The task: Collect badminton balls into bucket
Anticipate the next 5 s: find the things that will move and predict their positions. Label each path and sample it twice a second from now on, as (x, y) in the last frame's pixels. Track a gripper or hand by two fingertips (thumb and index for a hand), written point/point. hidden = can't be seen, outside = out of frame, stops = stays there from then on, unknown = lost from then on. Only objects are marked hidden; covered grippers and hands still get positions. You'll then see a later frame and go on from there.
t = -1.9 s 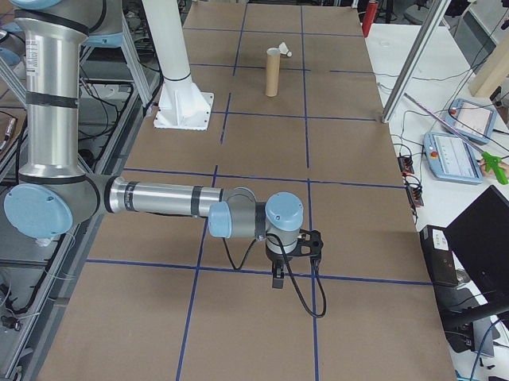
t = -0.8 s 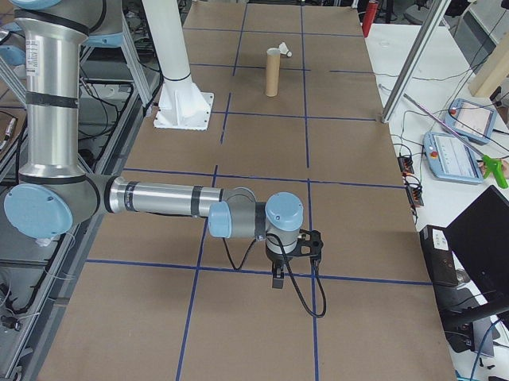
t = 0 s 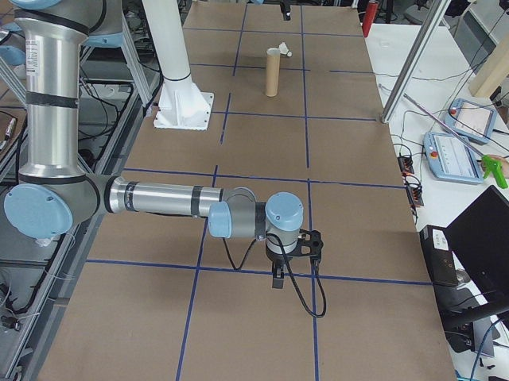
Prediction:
white shuttlecock: (285, 49) (285, 49) (285, 49) (285, 49) (285, 49) (285, 49) (285, 49) (285, 49) (282, 45) (278, 39) (277, 31)
right gripper: (285, 20)/(289, 19) (283, 29)/(288, 27) (281, 37)/(288, 36) (281, 40)/(288, 39) (281, 42)/(289, 41) (282, 44)/(289, 42) (282, 46)/(288, 45) (282, 48)/(287, 48) (280, 44)/(285, 44) (277, 37)/(282, 37) (277, 29)/(280, 30)

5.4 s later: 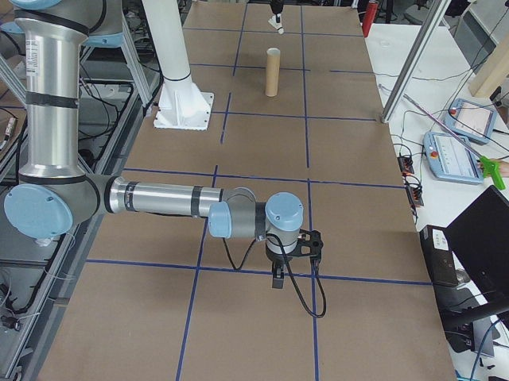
white shuttlecock: (276, 24) (275, 25) (273, 27) (273, 29) (278, 33) (278, 35) (278, 36) (277, 38) (275, 44) (274, 47) (274, 50)
right gripper: (277, 21)/(278, 23) (275, 23)/(277, 25) (273, 24)/(275, 27) (273, 27)/(274, 29) (277, 32)/(276, 35) (277, 34)/(276, 36) (277, 35)/(275, 38) (276, 37)/(275, 40) (275, 41)/(272, 43) (275, 43)/(273, 46) (275, 46)/(274, 48)

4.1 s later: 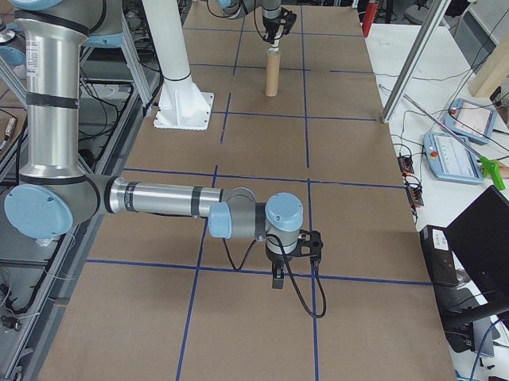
right gripper: (274, 41)/(272, 44) (275, 44)/(273, 46) (275, 46)/(274, 48) (279, 45)/(278, 48) (291, 37)/(291, 40) (304, 29)/(303, 33) outside outside outside outside outside
human hand: (498, 165)/(494, 171) (498, 164)/(494, 171) (497, 163)/(494, 170) (497, 163)/(494, 170) (497, 163)/(494, 170) (498, 164)/(494, 171) (496, 164)/(492, 171) (491, 163)/(489, 171) (487, 163)/(486, 171) stops

